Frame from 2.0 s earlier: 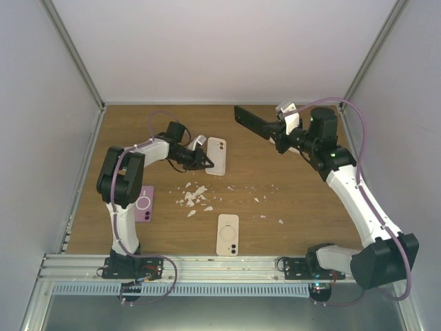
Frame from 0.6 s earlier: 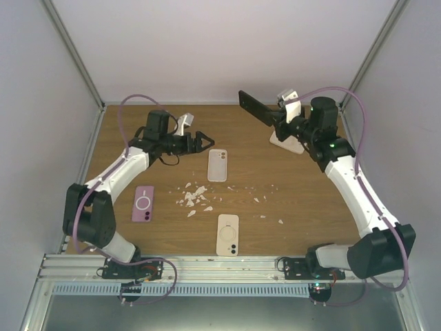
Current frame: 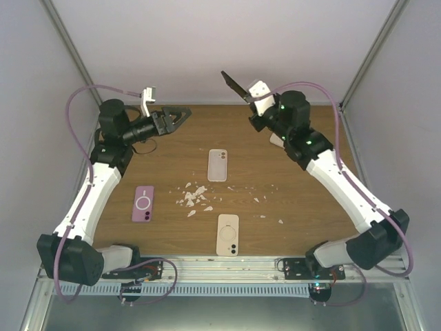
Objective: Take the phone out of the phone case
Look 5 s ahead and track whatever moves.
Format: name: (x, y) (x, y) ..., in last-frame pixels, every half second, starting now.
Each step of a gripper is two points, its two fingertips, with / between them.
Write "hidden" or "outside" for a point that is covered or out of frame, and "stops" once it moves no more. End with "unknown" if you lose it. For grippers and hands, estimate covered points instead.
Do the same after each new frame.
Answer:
black phone: (236, 88) (210, 102) (185, 117) (177, 126) (175, 128) (183, 133) (193, 139) (204, 145) (210, 148) (212, 148) (225, 148)
robot's left gripper: (180, 114)/(189, 111) (173, 124)/(177, 113) (173, 124)/(175, 114) (170, 122)/(170, 121) (169, 123)/(169, 123) (172, 126)/(173, 126) (194, 134)/(194, 135) (203, 140)/(203, 140) (209, 142)/(209, 142) (210, 141)/(210, 142) (207, 129)/(211, 139)
robot's right gripper: (247, 98)/(249, 96) (207, 112)/(208, 111) (187, 130)/(187, 128) (182, 141)/(183, 140) (180, 154)/(185, 132) (196, 148)/(207, 117) (221, 145)/(229, 128) (223, 154)/(225, 143) (220, 150)/(221, 144) (220, 148)/(220, 147) (233, 146)/(234, 146)

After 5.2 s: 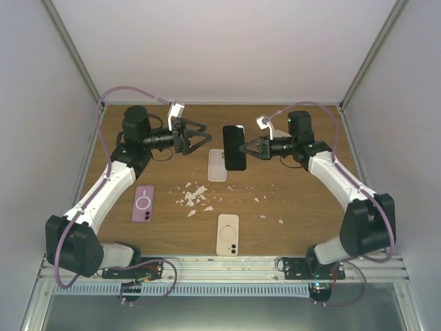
black phone: (234, 148) (243, 157) (243, 161) (240, 163) stops
robot's left gripper: (205, 127)/(210, 137) (202, 125)/(209, 134) (201, 125)/(208, 133) (201, 128)/(208, 134) (199, 127)/(206, 133) (194, 127)/(202, 133) stops
robot's right gripper: (241, 149)/(241, 148) (248, 157)/(248, 157) (247, 160)/(247, 160) (245, 163)/(245, 163) (243, 160)/(247, 165) (244, 155)/(254, 160) (251, 145)/(264, 140) (285, 129)/(301, 123) (296, 135)/(307, 134) (299, 138)/(308, 137) (292, 143)/(302, 144)

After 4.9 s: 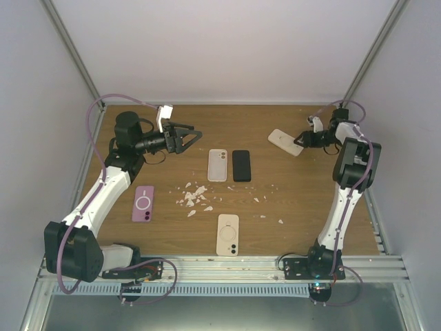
cream phone case with ring: (286, 142) (285, 143) (286, 142) (284, 142) (278, 144) (266, 154) (246, 168) (237, 178) (239, 179) (238, 144) (234, 114)
blue phone with black screen: (286, 142) (285, 143) (286, 142) (284, 142) (278, 144) (266, 154) (246, 168) (237, 178) (239, 179) (238, 145) (234, 114)
robot's left gripper: (192, 128)/(200, 134) (192, 129)/(200, 134) (193, 129)/(200, 134) (192, 129)/(200, 134) (193, 130)/(201, 136) (208, 127)/(218, 152) (223, 149)/(216, 178) (224, 167)/(216, 181) (221, 171)/(220, 174) (219, 148)/(220, 150) (215, 126)/(215, 128)
robot's right gripper: (294, 143)/(301, 143) (283, 150)/(301, 145) (279, 148)/(296, 140) (278, 146)/(291, 138) (272, 146)/(283, 142) (265, 153)/(272, 150) (242, 171)/(247, 166) (233, 181)/(236, 174) (234, 180)/(237, 174) (265, 122)/(269, 113) (279, 112)/(283, 98)

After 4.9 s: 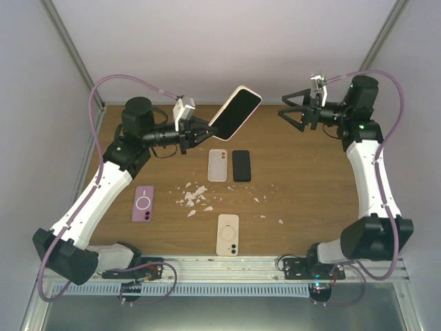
cream phone case with ring: (235, 113) (231, 120) (230, 122) (232, 128) (237, 133) (241, 136) (242, 136) (242, 135) (243, 133) (241, 141) (243, 141)
blue phone with black screen: (235, 113) (231, 120) (230, 122) (232, 128) (237, 133) (241, 136) (242, 136) (242, 135) (243, 133) (241, 141) (243, 141)
robot's left gripper: (215, 127)/(216, 129) (214, 136)/(214, 137) (213, 138)/(213, 139) (218, 143)/(219, 145) (214, 140)/(216, 145) (207, 138)/(209, 146) (212, 143)/(214, 152) (213, 142)/(217, 149) (212, 139)/(216, 144) (212, 138)/(216, 144) (212, 145)/(212, 156)
robot's right gripper: (279, 112)/(282, 99) (258, 121)/(256, 100) (247, 118)/(245, 107) (242, 112)/(242, 110) (245, 118)/(245, 117) (251, 120)/(251, 119) (252, 120)/(251, 119) (251, 120)/(251, 119) (251, 119)/(251, 118) (249, 127)/(248, 125) (252, 125)/(252, 123)

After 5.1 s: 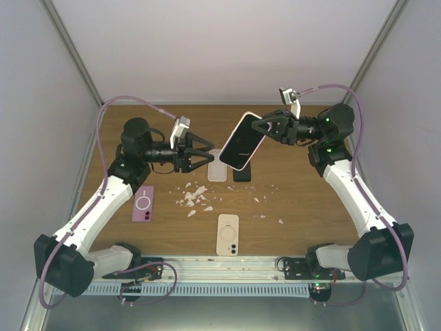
cream phone case with ring: (244, 141) (244, 140) (244, 140) (239, 142) (232, 143) (226, 147) (223, 149) (216, 141) (208, 143) stops
blue phone with black screen: (244, 141) (244, 141) (244, 141) (239, 142) (232, 143) (226, 148) (223, 149) (216, 141) (208, 142) stops
robot's left gripper: (213, 147)/(213, 158) (217, 147)/(218, 156) (217, 146)/(218, 153) (216, 146)/(217, 152) (219, 147)/(219, 152) (220, 153)/(219, 155) (216, 155)/(216, 156) (210, 148)/(210, 148) (203, 150)/(204, 149) stops
robot's right gripper: (253, 124)/(252, 123) (253, 124)/(252, 123) (253, 126)/(253, 125) (250, 126)/(249, 125) (240, 128)/(239, 127) (233, 132)/(232, 131) (228, 132)/(228, 131) (238, 120)/(239, 114) (231, 122)/(239, 111) (208, 144)/(217, 127) (198, 156)/(206, 138)

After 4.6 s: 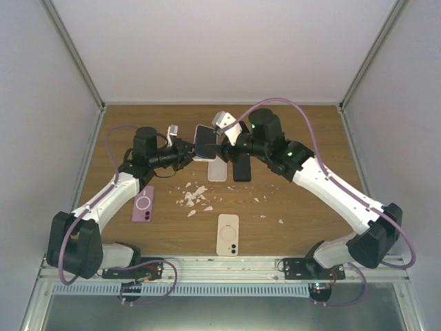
cream phone case with ring: (205, 143) (205, 143) (202, 143) (199, 143) (197, 145) (196, 146) (198, 147) (203, 149) (208, 151) (204, 146) (195, 141)
blue phone with black screen: (205, 142) (205, 142) (202, 142) (199, 143) (198, 144) (197, 145) (199, 146) (205, 147) (210, 148) (217, 144) (236, 146)
robot's left gripper: (202, 150)/(202, 149) (201, 150)/(202, 148) (200, 150)/(201, 148) (198, 149)/(199, 148) (197, 151)/(197, 150) (196, 151)/(196, 150) (199, 152)/(199, 151) (204, 155)/(205, 154) (206, 157)/(206, 156) (202, 156)/(203, 155) (192, 149)/(193, 148)
robot's right gripper: (206, 146)/(215, 129) (198, 156)/(205, 139) (198, 156)/(205, 140) (196, 154)/(201, 143) (195, 154)/(198, 145) (196, 152)/(197, 149) (199, 152)/(200, 149) (206, 148)/(208, 144) (211, 146)/(211, 144) (217, 145)/(218, 143) (238, 144)/(239, 142)

